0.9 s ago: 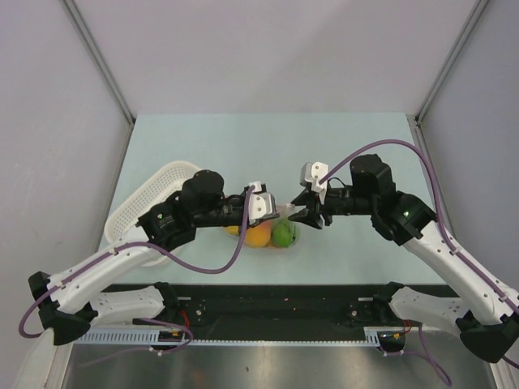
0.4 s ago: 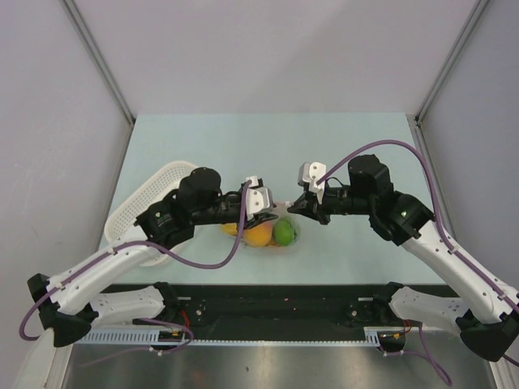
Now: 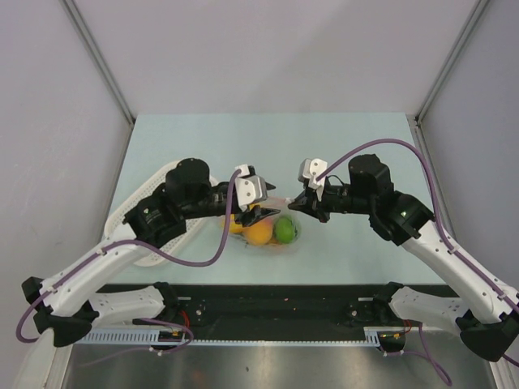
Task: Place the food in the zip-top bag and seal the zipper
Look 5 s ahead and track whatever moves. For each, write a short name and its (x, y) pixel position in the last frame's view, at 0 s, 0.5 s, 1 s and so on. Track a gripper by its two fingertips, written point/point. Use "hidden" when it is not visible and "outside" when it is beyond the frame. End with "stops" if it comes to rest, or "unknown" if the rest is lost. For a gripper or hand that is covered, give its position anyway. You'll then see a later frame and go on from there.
clear zip-top bag of toy food: (260, 224) (259, 225) (259, 226) (264, 226) (274, 223) (280, 220) (284, 217) (285, 192) (282, 165) (282, 190) (282, 204)
robot's left gripper: (276, 189)/(280, 210) (289, 200)/(290, 206) (288, 201)/(288, 203) (277, 203)/(277, 205) (258, 202)/(258, 203) (234, 203)/(235, 204) (222, 201)/(223, 203) (239, 170)/(240, 172) (248, 153)/(249, 154) (245, 219)/(246, 221) (236, 213)/(247, 239)
robot's right gripper: (288, 205)/(288, 205) (289, 204)/(289, 204) (289, 204)/(289, 204) (293, 200)/(293, 200) (303, 192)/(303, 192) (313, 187)/(313, 187) (320, 187)/(320, 187) (322, 159)/(322, 159) (316, 145)/(316, 145) (316, 213)/(316, 213) (319, 233)/(328, 206)

